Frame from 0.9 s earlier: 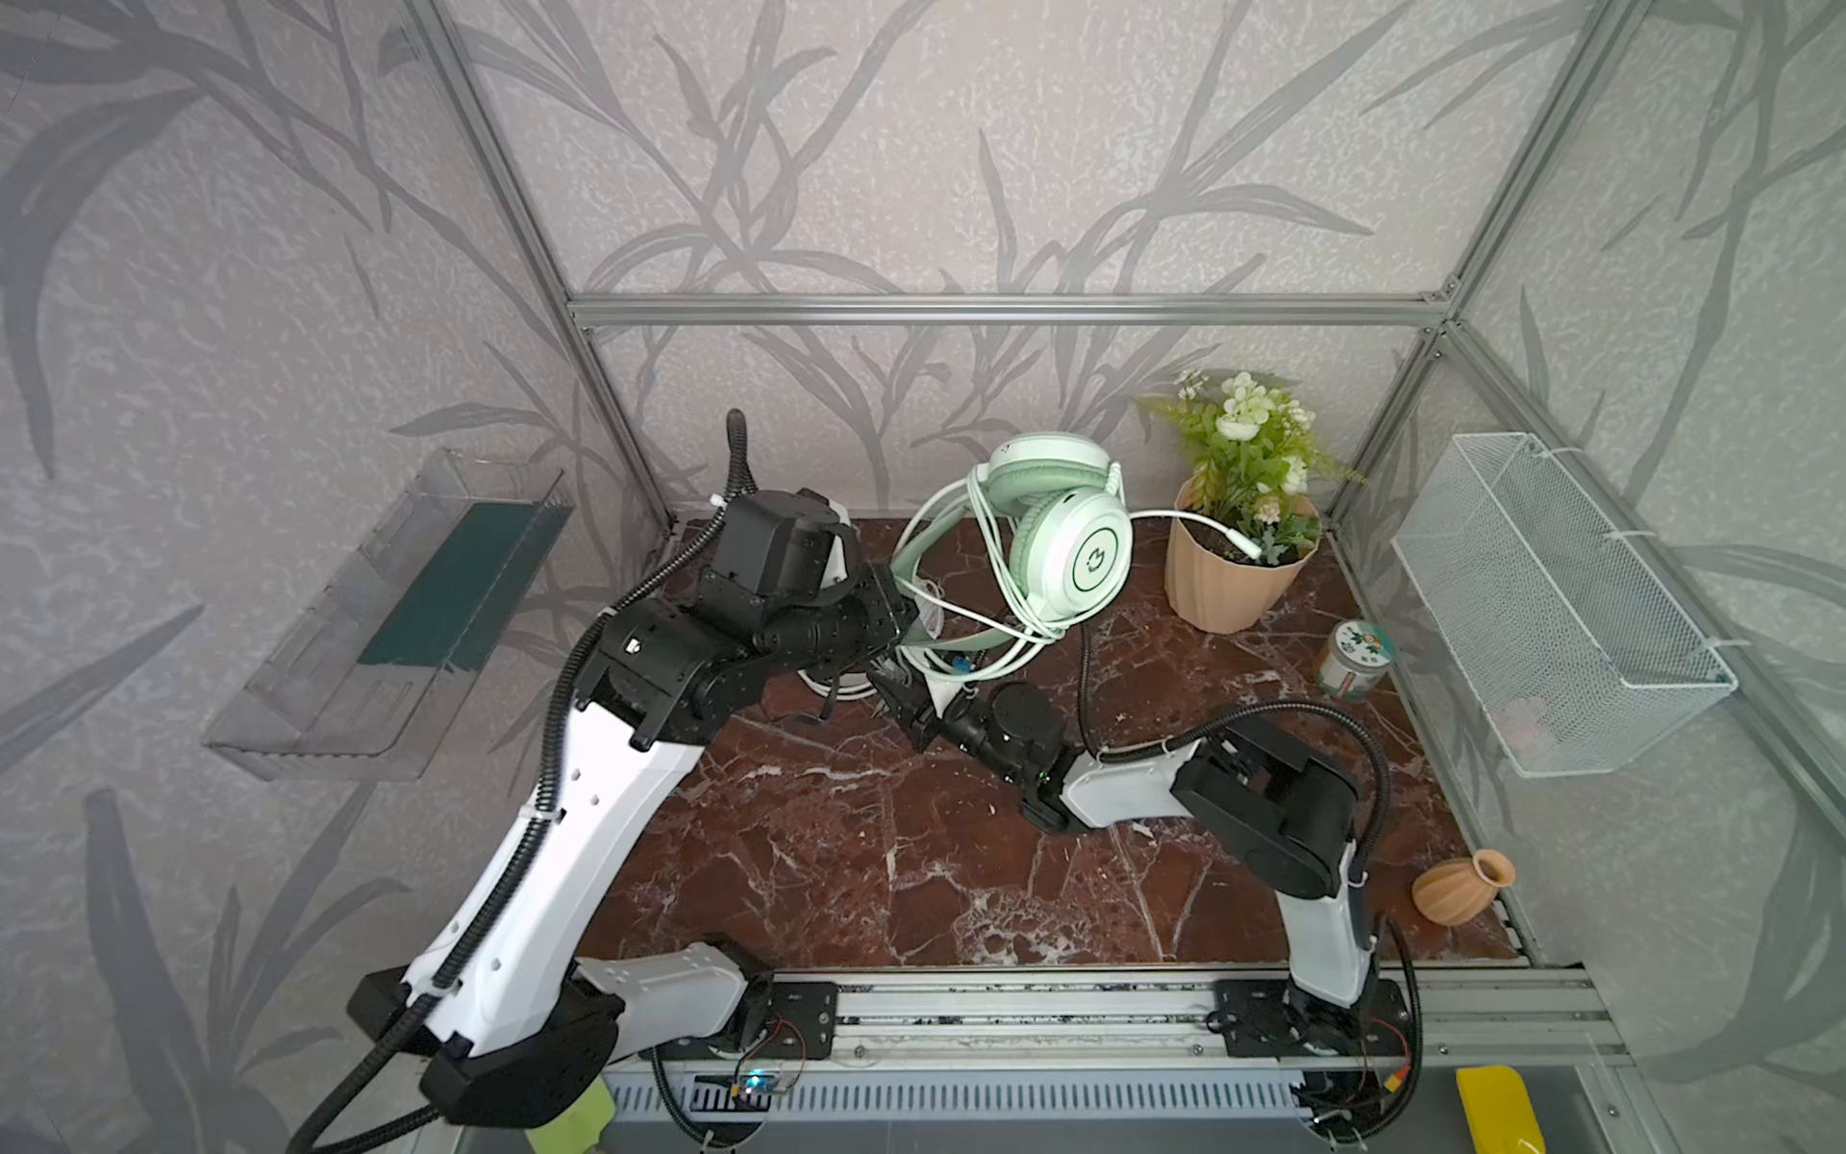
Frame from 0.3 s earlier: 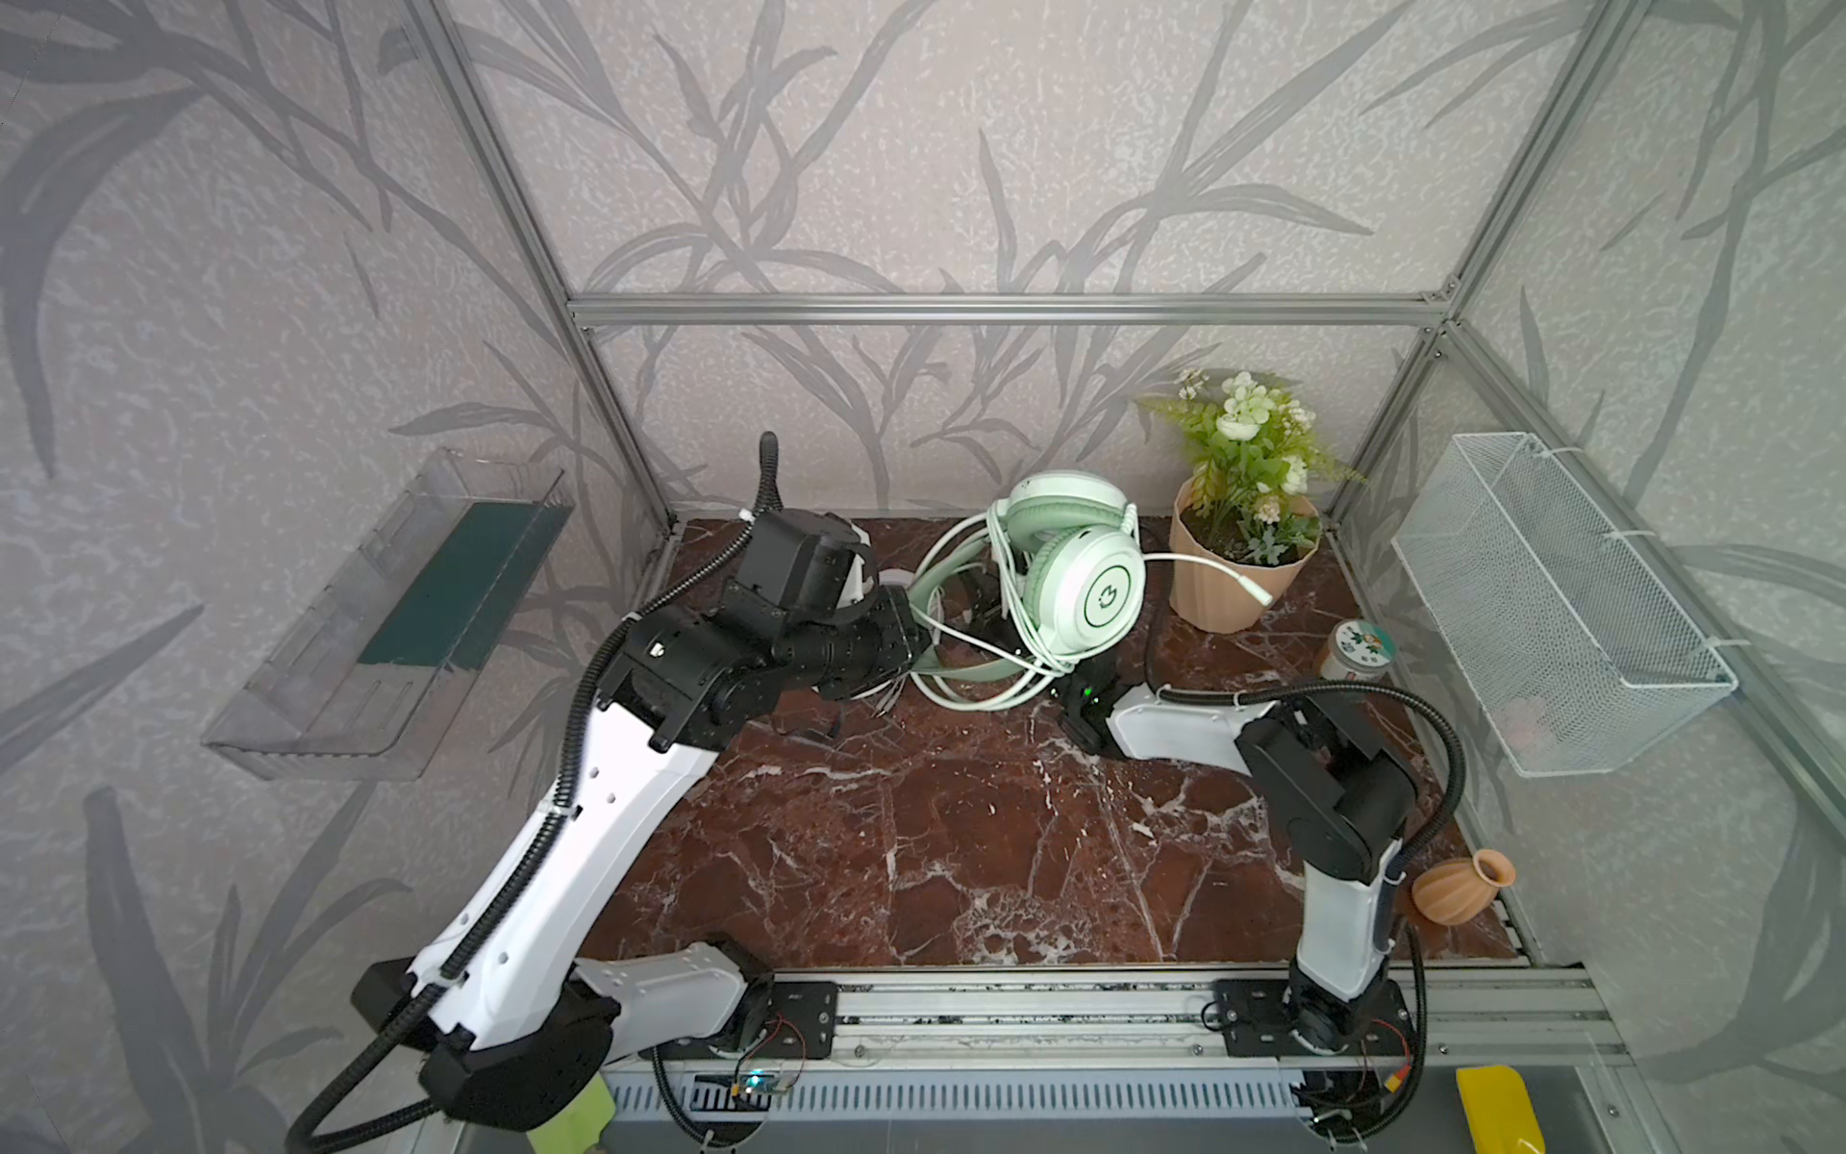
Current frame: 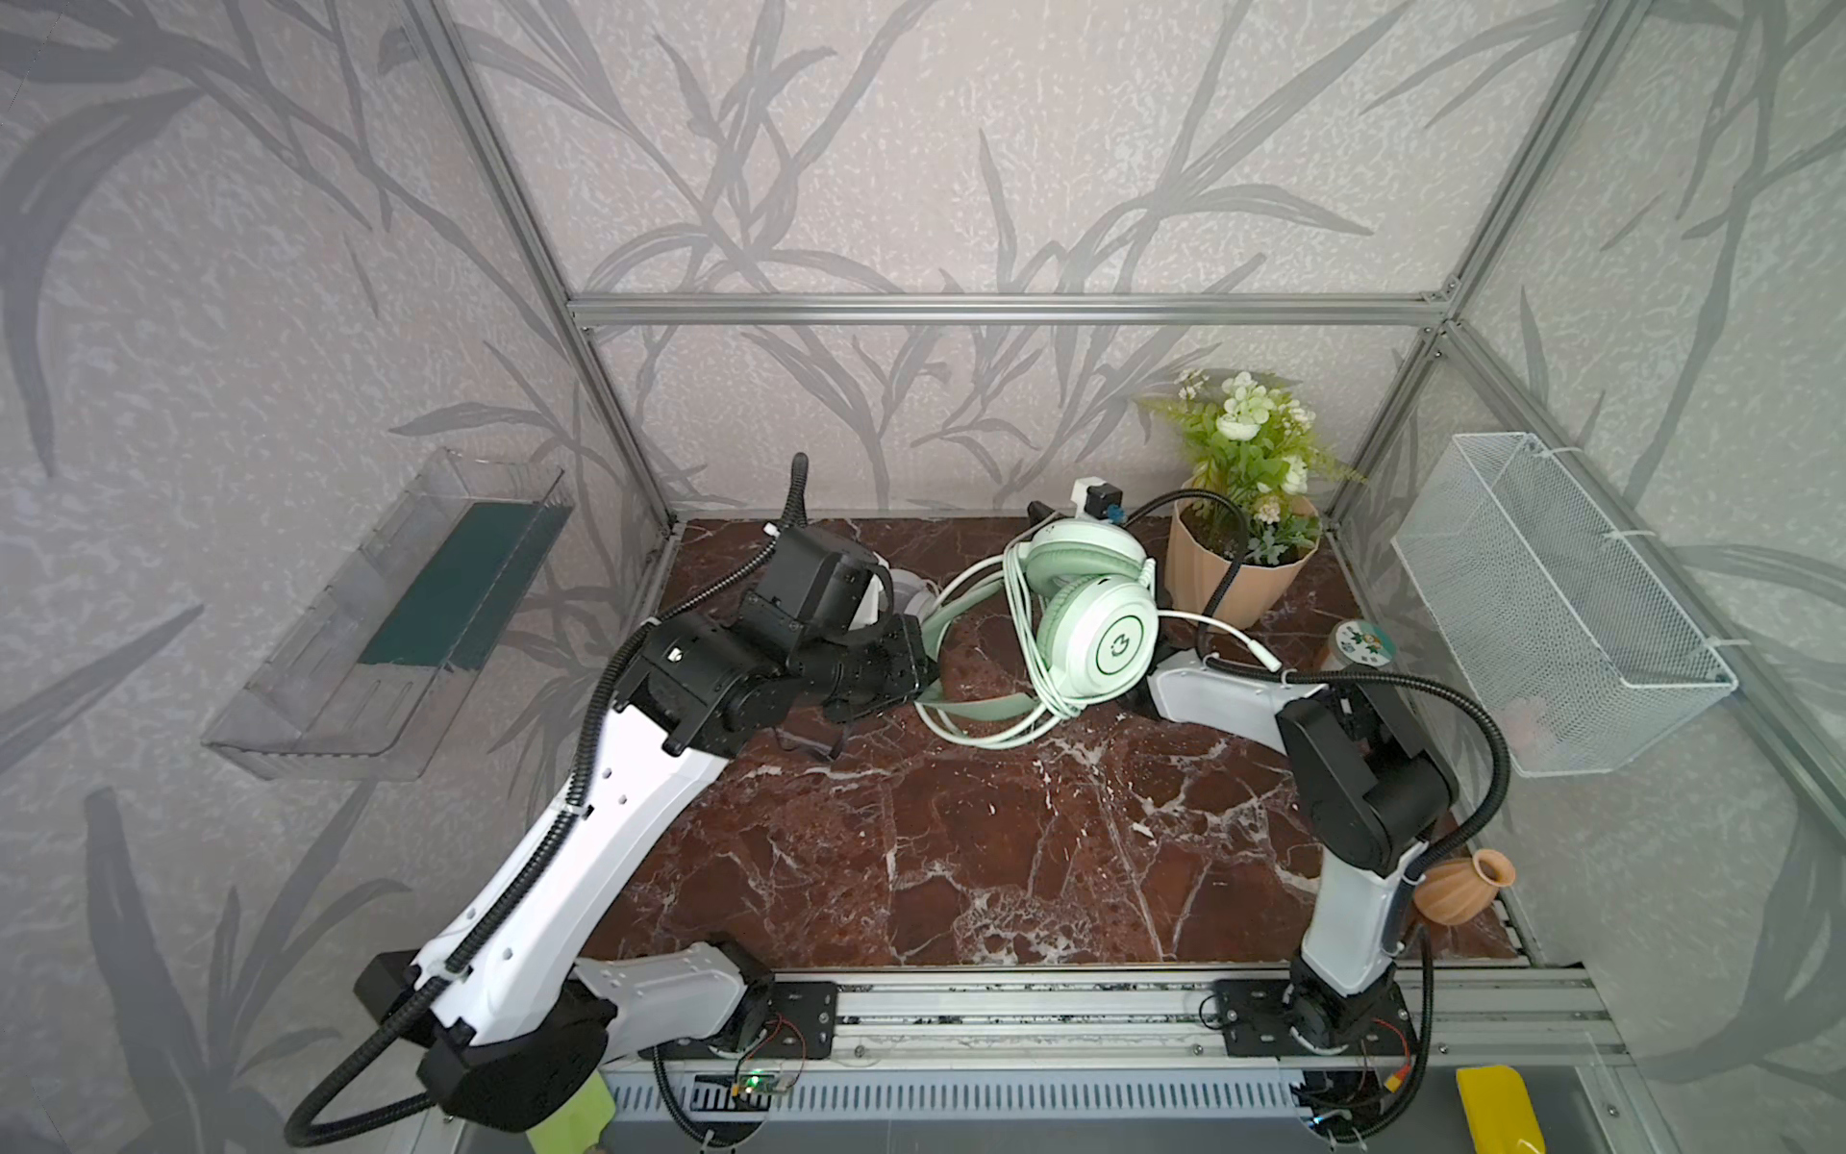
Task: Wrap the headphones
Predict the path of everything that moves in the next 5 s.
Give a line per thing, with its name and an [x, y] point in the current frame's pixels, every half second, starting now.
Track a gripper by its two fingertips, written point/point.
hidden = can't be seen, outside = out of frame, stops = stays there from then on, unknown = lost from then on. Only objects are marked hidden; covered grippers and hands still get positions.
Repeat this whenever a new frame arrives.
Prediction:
mint green headphones with cable: [1047, 629] [1018, 632] [987, 644] [968, 665] [956, 715] [933, 748] [920, 746] stops
left gripper: [937, 675]/[932, 658] [903, 675]/[897, 661] [890, 679]/[885, 665] [886, 703]/[880, 689] [877, 755]/[871, 740] [864, 788]/[855, 775] [858, 790]/[846, 778] [857, 786]/[842, 775] [858, 759]/[828, 746] [835, 674]/[798, 658] [767, 672]/[721, 669]
right gripper: [1050, 586]/[1058, 577] [1076, 652]/[1085, 643] [1000, 720]/[1008, 711] [973, 759]/[981, 751] [980, 809]/[987, 800] [985, 857]/[991, 849] [988, 884]/[994, 876] [999, 876]/[1017, 863] [1052, 829]/[1095, 815] [1124, 735]/[1165, 744] [1206, 678]/[1249, 690]

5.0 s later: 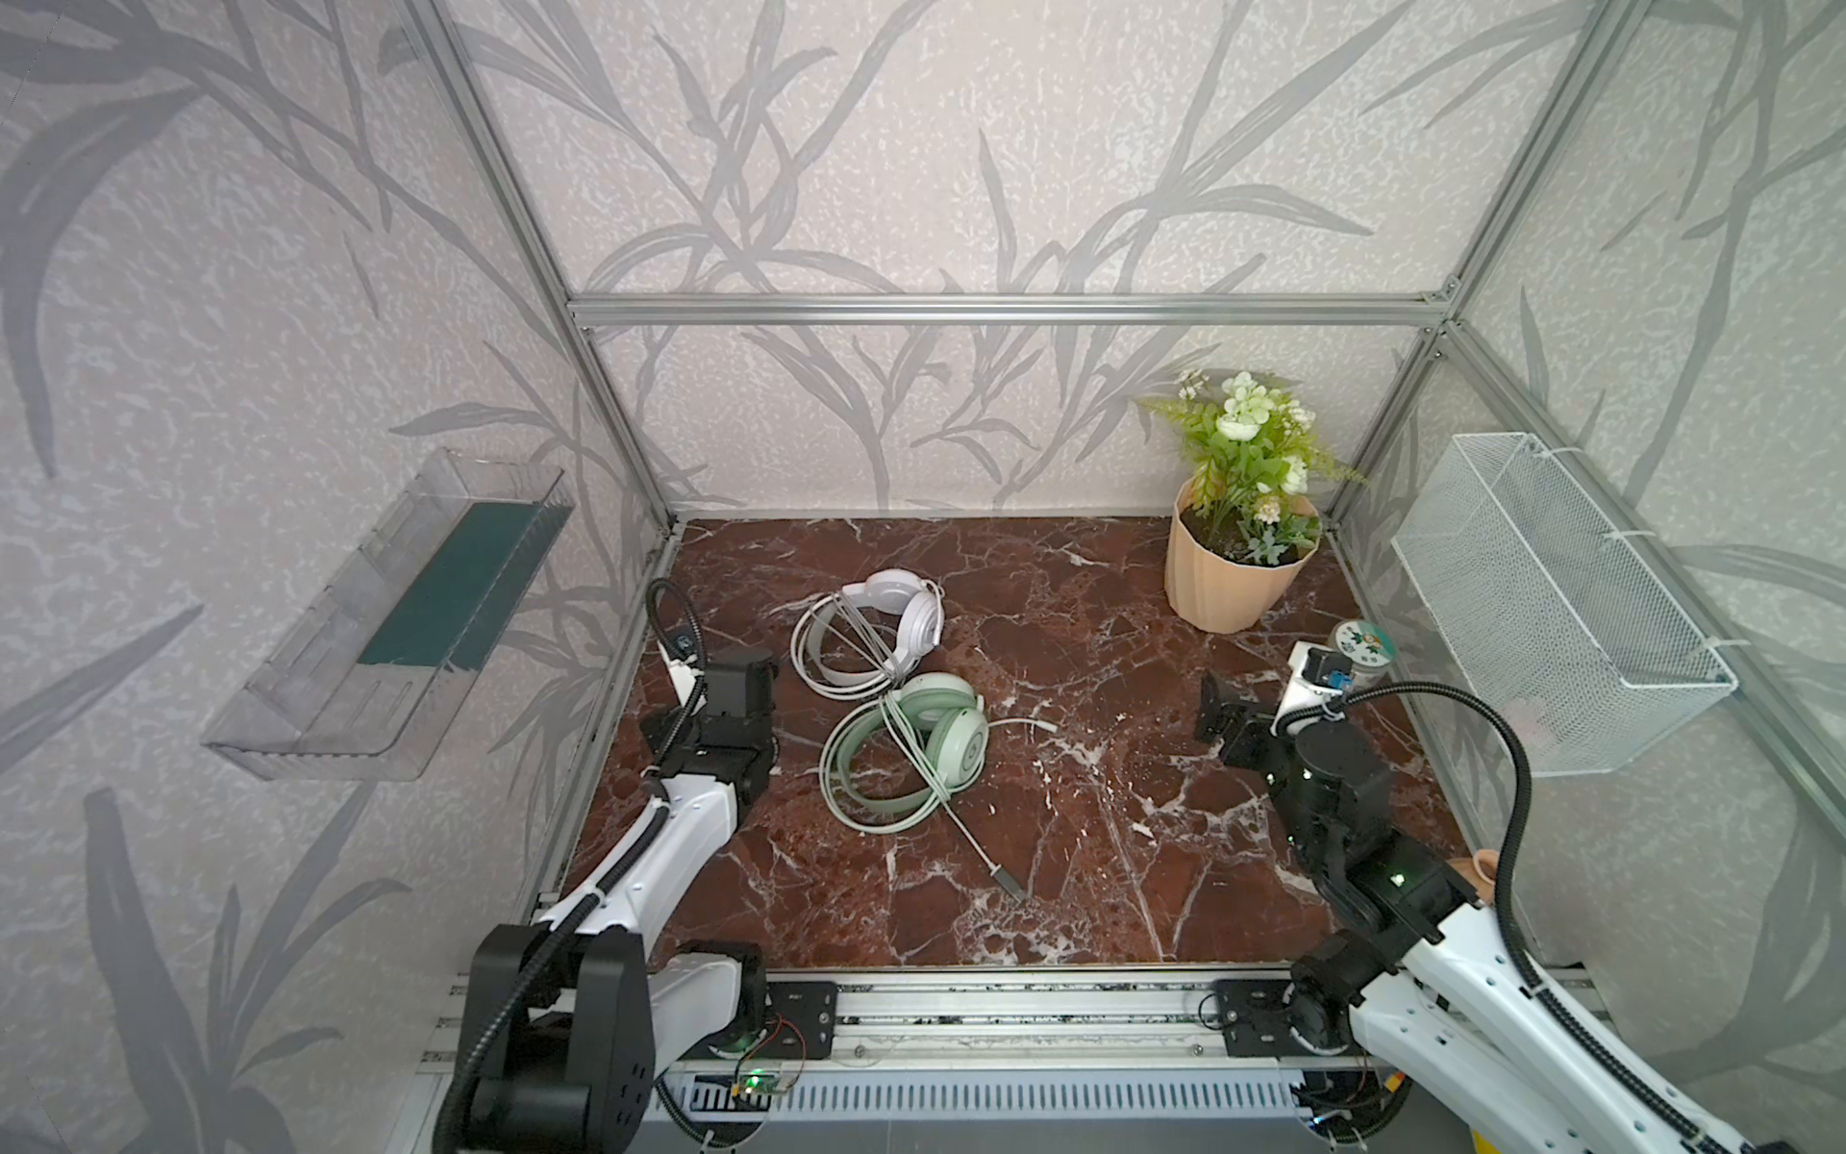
left gripper: [767, 672]/[721, 669] [788, 684]/[724, 666] [799, 675]/[733, 655] stops

